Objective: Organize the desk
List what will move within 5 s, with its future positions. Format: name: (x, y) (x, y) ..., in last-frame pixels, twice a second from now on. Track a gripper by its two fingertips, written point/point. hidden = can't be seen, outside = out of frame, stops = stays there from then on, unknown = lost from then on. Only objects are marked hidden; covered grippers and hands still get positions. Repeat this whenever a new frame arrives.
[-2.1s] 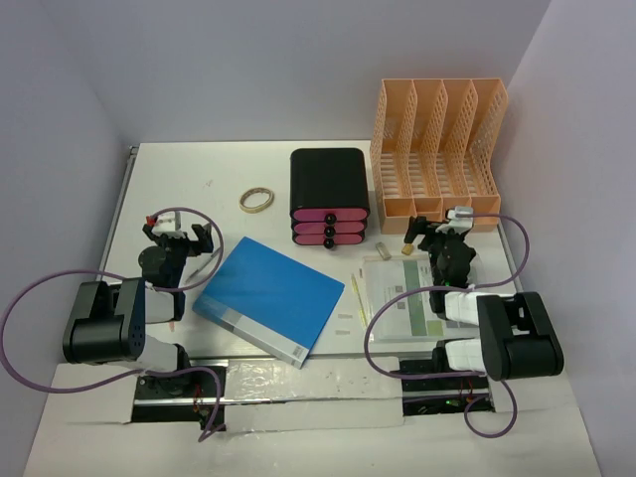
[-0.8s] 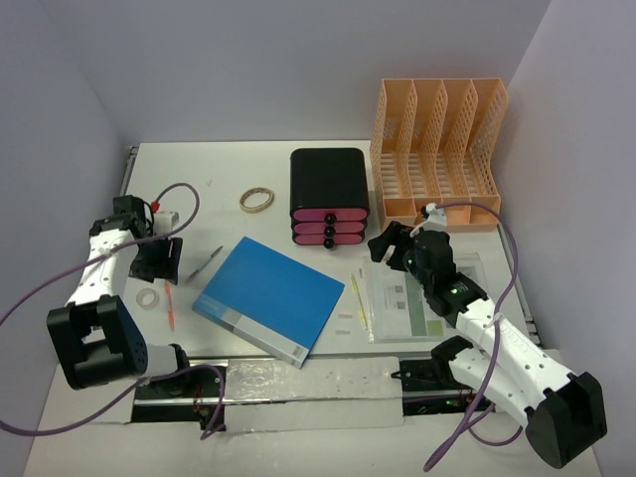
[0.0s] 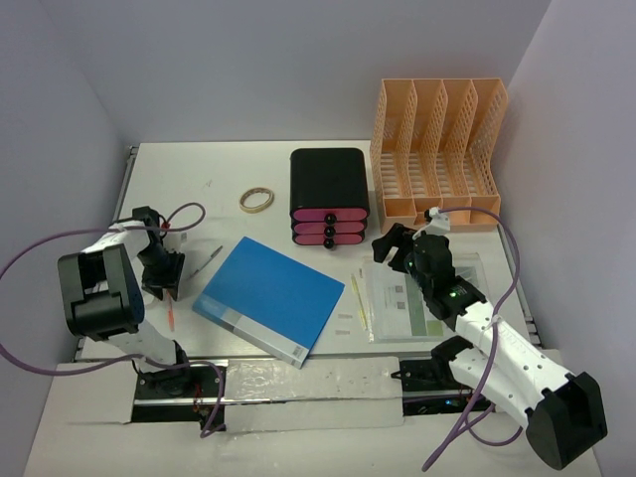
orange highlighter pen: (169, 305) (171, 304) (174, 302) (174, 276) (170, 248) (166, 224) (175, 224) (179, 227) stops
robot's left gripper: (163, 298)/(176, 298) (169, 299)/(172, 299) (175, 296)/(176, 296) (176, 270)/(177, 270) (165, 234)/(166, 235) (168, 218)/(169, 218) (178, 220)/(179, 221) (181, 222)/(183, 222) (182, 223)/(183, 224) stops
robot's right gripper: (374, 242)/(398, 249) (377, 241)/(401, 248) (379, 240)/(404, 248) (378, 243)/(402, 252) (375, 258)/(388, 275) (345, 305)/(362, 323) (332, 321)/(345, 334) (331, 323)/(343, 334) (341, 328)/(350, 337) (338, 326)/(347, 334) (342, 331)/(342, 331)

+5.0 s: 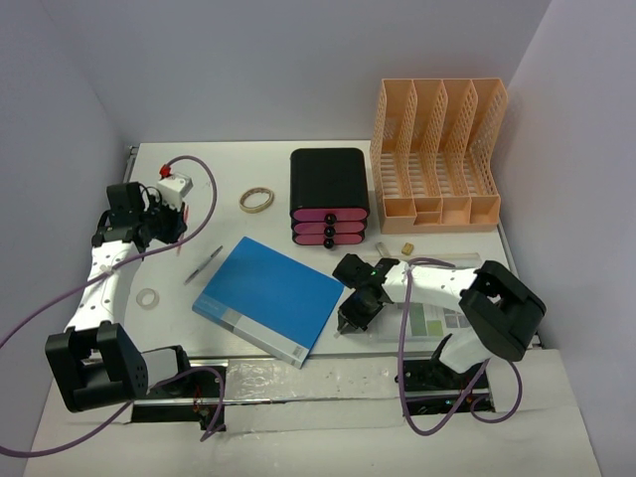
orange highlighter pen: (183, 230) (197, 231) (217, 231) (237, 236) (238, 243) stops
clear pen cap: (340, 332) (320, 298) (281, 232) (258, 201) (254, 206) (249, 211) (251, 211) (251, 213) (249, 217) stops
robot's left gripper: (185, 226)/(186, 226) (198, 223)/(200, 224) (219, 227)/(220, 228) (239, 231)/(240, 232) (240, 235)/(241, 236) (243, 245)/(244, 246) stops
robot's right gripper: (342, 331)/(342, 331) (322, 301)/(322, 301) (282, 219)/(282, 219) (259, 192)/(259, 192) (247, 198)/(247, 198) (250, 204)/(250, 204) (253, 203)/(253, 203) (252, 209)/(252, 209) (252, 211)/(252, 211) (250, 215)/(250, 215) (250, 217)/(250, 217)

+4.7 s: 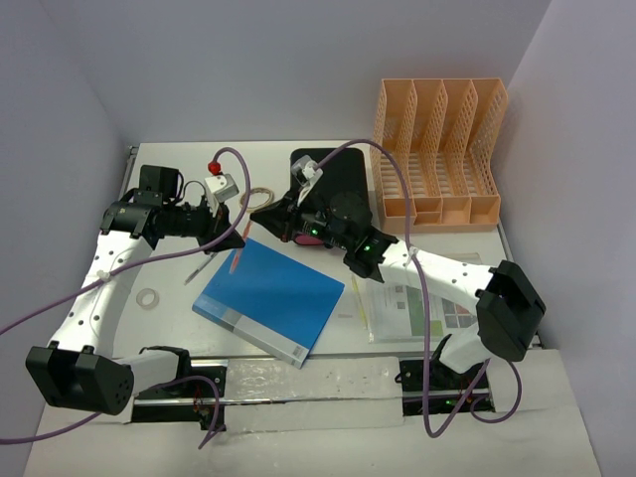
robot's right gripper: (252, 214)/(252, 214) (246, 221)/(251, 216) (242, 232)/(251, 221) (241, 230)/(243, 228) (240, 230)/(240, 229) (240, 229)/(241, 228) (240, 230)/(244, 227) (243, 230)/(253, 218) (243, 210)/(249, 205) (243, 212)/(245, 210) (237, 214)/(237, 214)

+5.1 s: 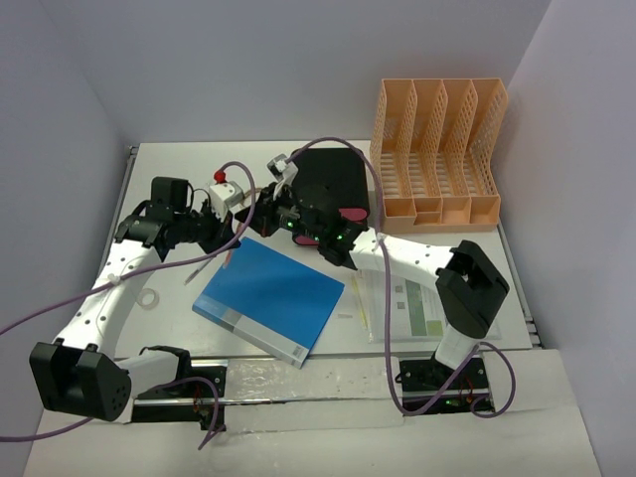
orange highlighter pen: (235, 241) (233, 248) (230, 251) (230, 241) (230, 219) (221, 210) (213, 209) (212, 211) stops
clear pen cap: hidden (237, 226) (235, 227) (234, 217) (233, 196) (223, 187) (216, 186) (215, 188) stops
pink drawer with black knob: (329, 193) (329, 193) (329, 193) (329, 193) (329, 193) (329, 193) (329, 193) (329, 198) (328, 207) (328, 216) (327, 226)
robot's left gripper: (240, 242)/(240, 242) (238, 248)/(238, 248) (238, 249)/(238, 249) (237, 250)/(237, 250) (235, 214)/(235, 214) (221, 207)/(221, 207) (219, 210)/(219, 210) (217, 213)/(217, 213) stops
robot's right gripper: (236, 218)/(236, 218) (235, 225)/(235, 225) (235, 226)/(235, 226) (234, 226)/(234, 226) (244, 267)/(258, 257) (284, 231)/(313, 220) (328, 220)/(348, 220) (323, 219)/(341, 219) (325, 218)/(336, 218) (323, 240)/(334, 239) (320, 257)/(335, 257)

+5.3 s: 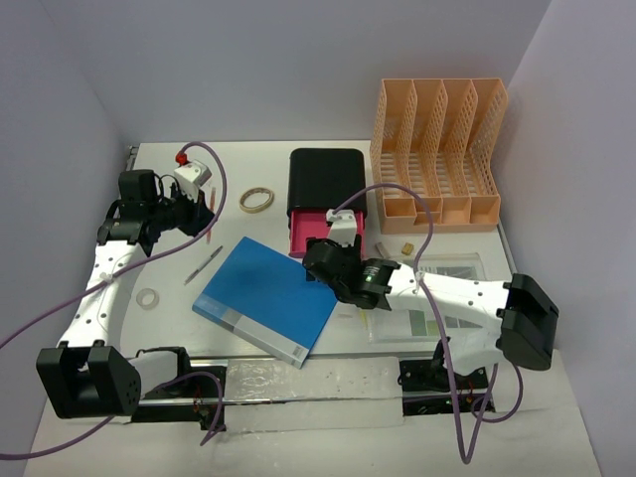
orange highlighter pen: (211, 216) (212, 219) (211, 207) (298, 203) (327, 219) (327, 242) (329, 249) (327, 253) stops
clear pen cap: (214, 193) (215, 195) hidden (345, 188) (346, 206) (348, 231) (350, 238) (350, 243) stops
robot's left gripper: (216, 216)/(216, 216) (217, 219)/(217, 219) (216, 204)/(216, 204) (320, 194)/(320, 194) (332, 220)/(332, 220) (328, 222)/(330, 228) (328, 213)/(332, 221) (207, 182)/(219, 190) (193, 248)/(205, 255) (198, 253)/(208, 259) (202, 259)/(204, 260)
robot's right gripper: (312, 261)/(339, 259) (311, 262)/(338, 257) (329, 249)/(356, 246) (375, 221)/(403, 225) (383, 236)/(410, 241) (384, 240)/(411, 245) (381, 241)/(408, 246) (377, 259)/(399, 264) (374, 272)/(396, 280) (375, 275)/(397, 283) (381, 275)/(399, 286)

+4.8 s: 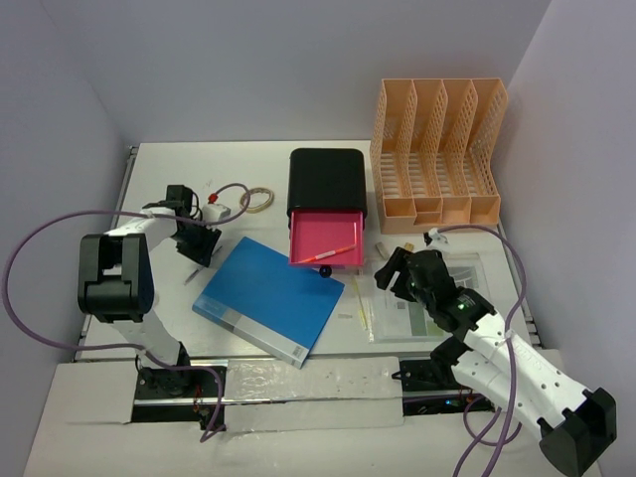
blue-grey pen: (204, 264) (201, 262) (198, 257) (196, 252) (193, 250) (192, 251) (189, 251) (184, 250) (185, 245) (190, 232) (191, 231)
clear pen cap: (345, 316) (345, 316) (345, 316) (345, 316) (345, 316) (345, 316) (345, 316) (345, 316) (350, 310) (363, 295) (401, 239)
robot's left gripper: (200, 260)/(208, 264) (203, 259)/(204, 260) (201, 256)/(202, 256) (199, 248)/(199, 249) (195, 246)/(196, 246) (195, 248)/(196, 249) (192, 248)/(193, 248) (187, 246)/(188, 246) (187, 248)/(188, 248) (191, 229)/(192, 230) (193, 227)/(194, 228)
robot's right gripper: (377, 274)/(399, 283) (380, 281)/(394, 294) (355, 299)/(364, 313) (347, 300)/(354, 315) (345, 304)/(351, 316) (342, 309)/(348, 321) (341, 310)/(347, 321) (346, 315)/(348, 318) (349, 315)/(350, 316) (365, 296)/(365, 297) (404, 244)/(405, 244)

